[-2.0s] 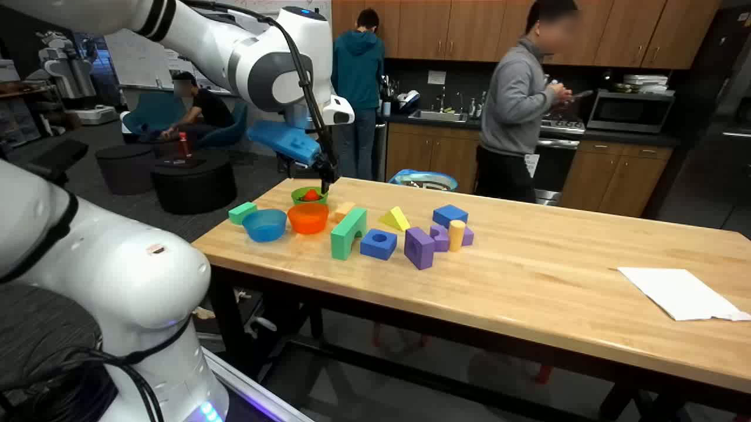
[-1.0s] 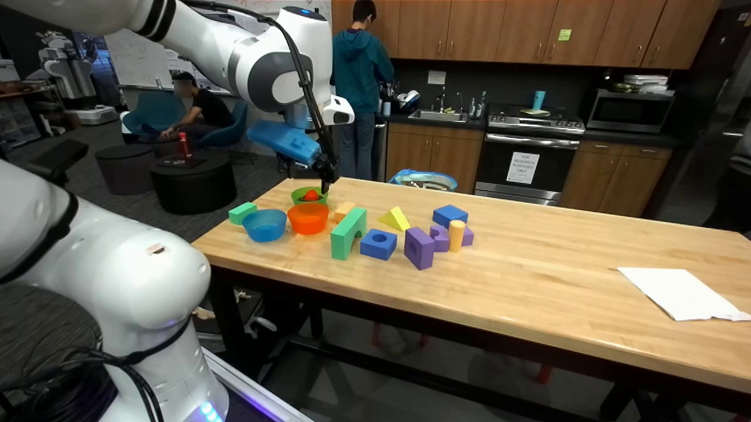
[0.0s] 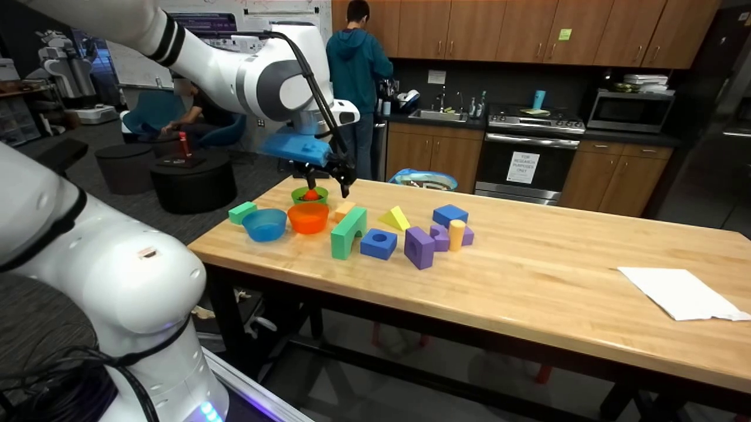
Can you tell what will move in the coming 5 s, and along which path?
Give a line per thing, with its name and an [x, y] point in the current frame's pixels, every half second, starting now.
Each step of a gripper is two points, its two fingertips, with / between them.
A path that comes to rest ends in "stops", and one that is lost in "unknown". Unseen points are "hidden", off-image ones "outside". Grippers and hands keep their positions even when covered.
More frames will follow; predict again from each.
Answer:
green arch block: [349, 232] [349, 232] [349, 232] [349, 232] [349, 232] [353, 233] [350, 234] [335, 234] [329, 235] stops
gripper: [345, 197]/[314, 190] [358, 207]/[329, 201] [364, 222]/[336, 215] [366, 230]/[337, 223] [362, 233]/[344, 229] [360, 232]/[348, 229] [358, 233]/[346, 230] [343, 234]/[330, 232] [334, 234]/[320, 232] [340, 232]/[313, 229] [344, 219]/[313, 216]

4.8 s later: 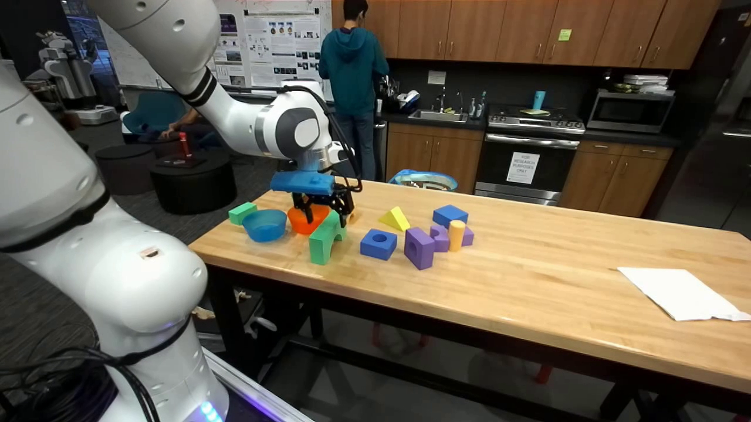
gripper: [342, 226]/[312, 223] [348, 209]/[318, 205] [369, 199]/[338, 194] [388, 195]/[358, 187] [389, 196]/[358, 187] [394, 195]/[360, 195] [399, 198]/[361, 201] [420, 198]/[382, 201] [439, 193]/[400, 200] [440, 198]/[402, 205] [433, 201]/[397, 209]

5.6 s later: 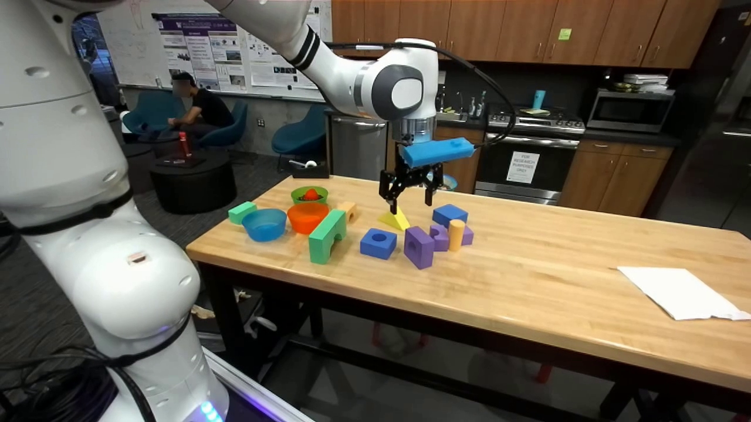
purple block with hole: [419, 247] [419, 247] [419, 247] [419, 247] [419, 247] [419, 247] [422, 244] [424, 241] [425, 235] [420, 222] [415, 225]
gripper: [426, 207]/[395, 215] [430, 214]/[401, 222] [429, 224]/[400, 231] [429, 228]/[400, 234] [433, 232]/[404, 238] [435, 237]/[409, 243] [429, 242]/[416, 244] [429, 240]/[417, 243] [432, 227]/[419, 230] [427, 214]/[413, 218] [424, 220]/[409, 224]

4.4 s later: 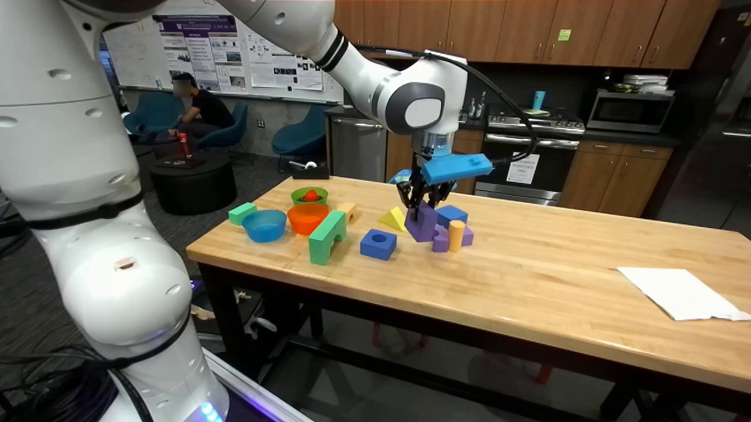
purple block with hole: [421, 222] [417, 224] [406, 233] [386, 224] [371, 215] [363, 209] [354, 209] [344, 209] [335, 209] [325, 210] [321, 210]
gripper: [428, 216]/[414, 219] [425, 218]/[410, 221] [415, 230]/[399, 234] [393, 220]/[376, 223] [380, 209]/[364, 211] [373, 205]/[358, 207] [365, 205]/[350, 208] [354, 204]/[340, 207] [344, 200]/[329, 203] [335, 204]/[320, 207] [330, 203]/[315, 206]

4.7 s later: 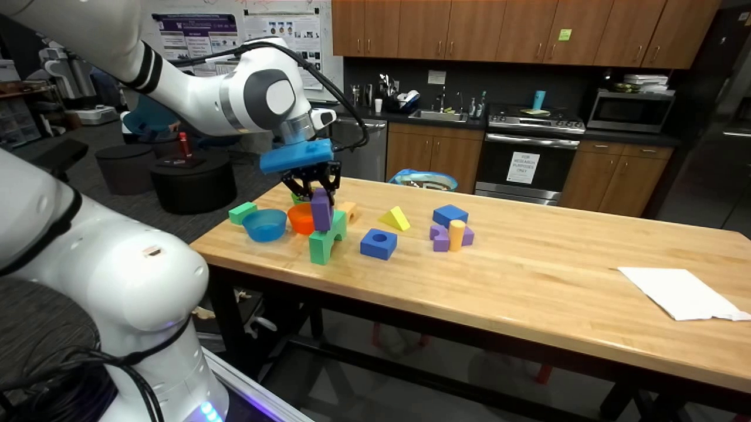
gripper: [332, 205]/[317, 208] [329, 203]/[314, 206] [328, 203]/[314, 206] [328, 203]/[314, 206] [330, 203]/[316, 206] [333, 203]/[319, 205] [335, 204]/[321, 205] [338, 205]/[321, 207] [345, 201]/[314, 204] [347, 196]/[314, 199] [350, 184]/[316, 188]

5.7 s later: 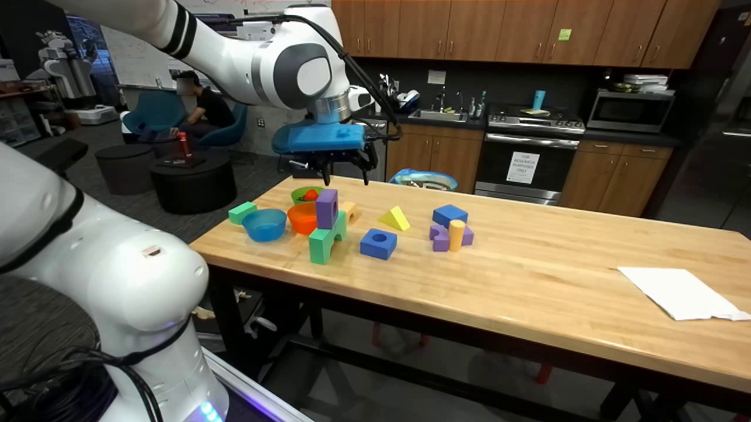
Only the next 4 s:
gripper: [366, 185]/[330, 185] [386, 187]/[349, 189] [422, 187]/[382, 192] [443, 191]/[404, 199] [440, 196]/[405, 204] [431, 194]/[398, 202] [418, 195]/[388, 203] [409, 196]/[383, 204] [401, 200]/[380, 208]

